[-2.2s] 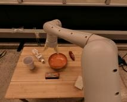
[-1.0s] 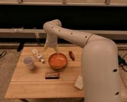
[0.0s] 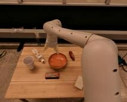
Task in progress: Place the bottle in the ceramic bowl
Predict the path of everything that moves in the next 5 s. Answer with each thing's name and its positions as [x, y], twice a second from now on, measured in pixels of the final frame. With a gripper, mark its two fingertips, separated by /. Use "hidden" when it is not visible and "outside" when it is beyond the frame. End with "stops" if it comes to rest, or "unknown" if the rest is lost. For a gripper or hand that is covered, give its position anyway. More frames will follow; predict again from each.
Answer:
robot's right gripper: [57, 54]/[43, 53] [56, 53]/[43, 52] [51, 50]/[39, 52] [47, 51]/[36, 55] [44, 52]/[32, 56] [43, 52]/[32, 56] [44, 52]/[32, 56] [44, 52]/[32, 56] [44, 52]/[32, 56] [44, 53]/[33, 57] [46, 54]/[35, 58]

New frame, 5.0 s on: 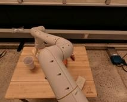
clear plastic bottle with white cap: [38, 55] [38, 55] [38, 55] [38, 55] [38, 55] [38, 55] hidden hidden hidden hidden [45, 53]
robot's right gripper: [46, 54]/[35, 58] [45, 53]/[34, 58] [45, 53]/[34, 58] [45, 53]/[34, 58] [44, 55]/[33, 60] [43, 55]/[33, 60] [43, 56]/[33, 61] [43, 57]/[34, 62] [40, 58]/[38, 60] [41, 55]/[40, 56] [46, 55]/[45, 55]

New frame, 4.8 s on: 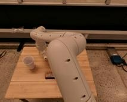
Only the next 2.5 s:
clear plastic bottle with white cap: [43, 53] [49, 54] [54, 58] [57, 60] [58, 62] [58, 62]
robot's right gripper: [43, 54]/[43, 55] [49, 56]/[48, 56] [58, 59]/[50, 61] [62, 61]/[52, 63] stops

